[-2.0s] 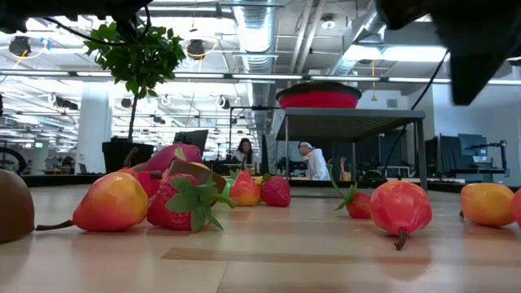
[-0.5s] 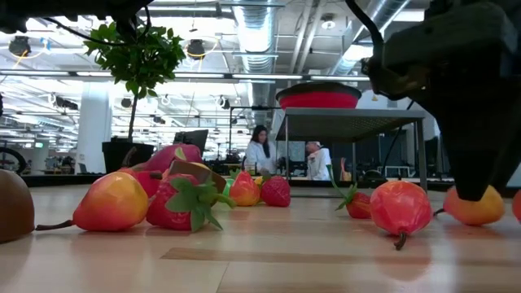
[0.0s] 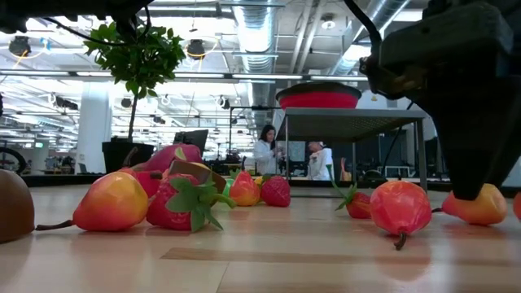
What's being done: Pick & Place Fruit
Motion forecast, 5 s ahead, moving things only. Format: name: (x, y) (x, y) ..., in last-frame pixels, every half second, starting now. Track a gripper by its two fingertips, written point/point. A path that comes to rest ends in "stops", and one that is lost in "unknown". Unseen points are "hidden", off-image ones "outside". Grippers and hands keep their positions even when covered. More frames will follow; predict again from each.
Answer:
yellow-red toy pear: (475, 204) (475, 205) (475, 205) (466, 174) (424, 82) (374, 11) hidden (348, 20) (329, 46) (320, 63) hidden
robot's right gripper: (459, 197)/(478, 197) (455, 196)/(472, 196) (462, 214)/(475, 213) (463, 204)/(470, 203) (416, 77)/(416, 80) (365, 2)/(364, 7) outside (347, 26)/(347, 27) (326, 42)/(326, 45) (319, 81)/(318, 83) (323, 85)/(324, 88)

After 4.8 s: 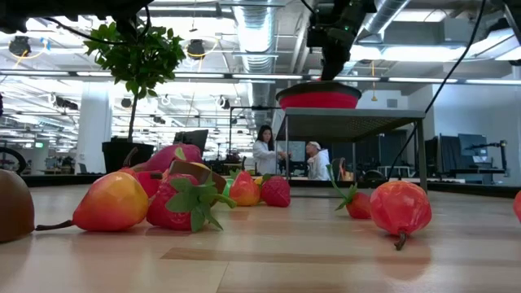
robot's right gripper: (321, 84)/(321, 86) (324, 84)/(324, 88) (324, 83)/(324, 87) (330, 50)/(329, 51) (342, 4)/(342, 4) (363, 31)/(363, 31) (371, 21)/(371, 21) (393, 20)/(393, 20) (379, 39)/(379, 39) outside outside

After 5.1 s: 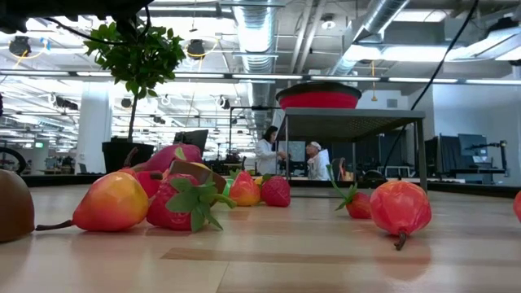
red-orange toy fruit: (519, 208) (519, 208) (519, 208) (519, 208) (519, 208) hidden hidden hidden (475, 114) (431, 23) hidden
robot's right gripper: outside outside outside/(449, 7) outside/(436, 48) outside/(501, 145) outside outside outside (467, 132)/(452, 142) outside outside

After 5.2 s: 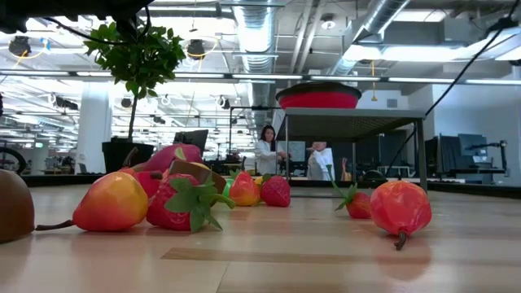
robot's right gripper: outside (342, 20)/(341, 23) (318, 83)/(317, 85) (317, 108)/(316, 111) (315, 57)/(315, 63) outside outside outside (349, 51)/(349, 51) (329, 132)/(329, 132) (317, 118)/(317, 118)

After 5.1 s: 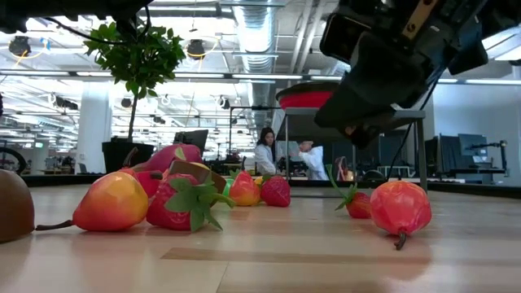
small long-stemmed strawberry: (360, 204) (360, 204) (360, 204) (360, 204) (360, 204) (360, 204) (361, 205) (362, 205) (368, 205) (323, 199) (359, 205)
robot's right gripper: (318, 122)/(318, 123) (325, 121)/(314, 149) (332, 131)/(318, 156) (333, 147)/(322, 164) (330, 148)/(320, 163) (329, 147)/(320, 162) (309, 191)/(305, 202) (310, 199)/(308, 204) (309, 201)/(309, 201) (294, 155)/(294, 155) (285, 41)/(285, 41)

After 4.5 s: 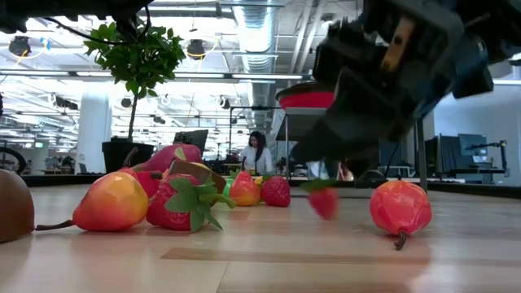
small long-stemmed strawberry: (323, 199) (359, 205) (373, 207) (373, 207) (373, 207) (373, 207) (373, 207) (373, 207) (374, 200) (379, 167) (371, 92)
robot's right gripper: (294, 155)/(294, 155) (285, 41)/(285, 41) (348, 67)/(348, 67) (354, 82)/(354, 82) (343, 62)/(343, 62) (361, 140)/(361, 140) (340, 136)/(336, 150) (372, 166)/(362, 172) (378, 223)/(368, 218) (380, 217)/(375, 216) (368, 87)/(362, 94)

